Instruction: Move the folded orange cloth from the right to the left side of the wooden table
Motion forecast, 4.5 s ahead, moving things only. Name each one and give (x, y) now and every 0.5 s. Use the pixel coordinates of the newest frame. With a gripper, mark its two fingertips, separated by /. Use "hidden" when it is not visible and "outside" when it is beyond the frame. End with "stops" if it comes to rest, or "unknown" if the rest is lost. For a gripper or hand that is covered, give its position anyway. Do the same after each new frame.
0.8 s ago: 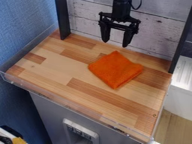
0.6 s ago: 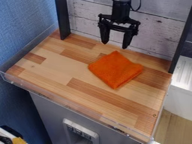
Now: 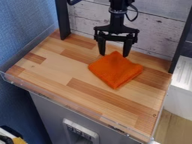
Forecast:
folded orange cloth: (116, 69) (116, 69) (116, 69) (115, 70) (102, 67) (89, 65) (78, 62) (69, 60) (69, 60) (68, 60)
black robot gripper: (103, 56)/(125, 57) (107, 63)/(120, 62) (113, 70)/(119, 70) (114, 76)/(117, 75) (97, 73)/(101, 73) (83, 69)/(86, 70) (71, 66)/(74, 66) (64, 60)/(68, 61) (72, 47)/(82, 50) (81, 34)/(96, 39)

